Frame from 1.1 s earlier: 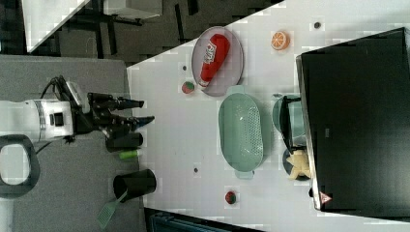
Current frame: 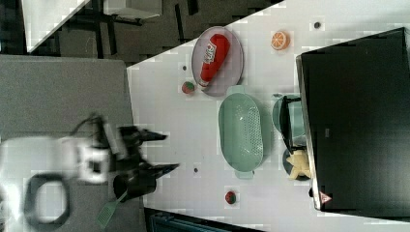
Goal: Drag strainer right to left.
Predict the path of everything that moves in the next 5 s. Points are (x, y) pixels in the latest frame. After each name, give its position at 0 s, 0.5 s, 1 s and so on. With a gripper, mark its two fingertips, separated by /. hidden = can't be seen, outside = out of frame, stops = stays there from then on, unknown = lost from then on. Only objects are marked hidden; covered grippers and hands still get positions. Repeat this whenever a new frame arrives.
green oval strainer: (241, 132) (241, 132) (241, 132) (238, 132) (232, 133) (222, 135) (211, 138) (197, 139) (185, 140) (176, 141) (170, 142)
robot gripper: (167, 137)/(179, 165) (196, 132)/(205, 160) (226, 127)/(231, 154) (238, 125)/(242, 151) (230, 126)/(233, 151) (220, 129)/(223, 153) (208, 132)/(211, 156) (197, 133)/(199, 156) (187, 135)/(188, 156) (177, 136)/(178, 156) (169, 136)/(171, 156)

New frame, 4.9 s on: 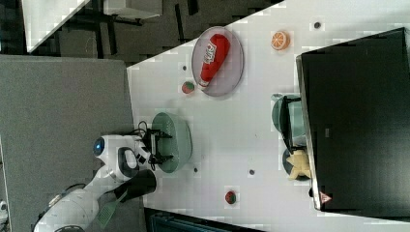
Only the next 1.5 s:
robot gripper: (172, 137)/(174, 156) (162, 136)/(164, 156) (153, 136)/(158, 157) (138, 119)/(155, 148)

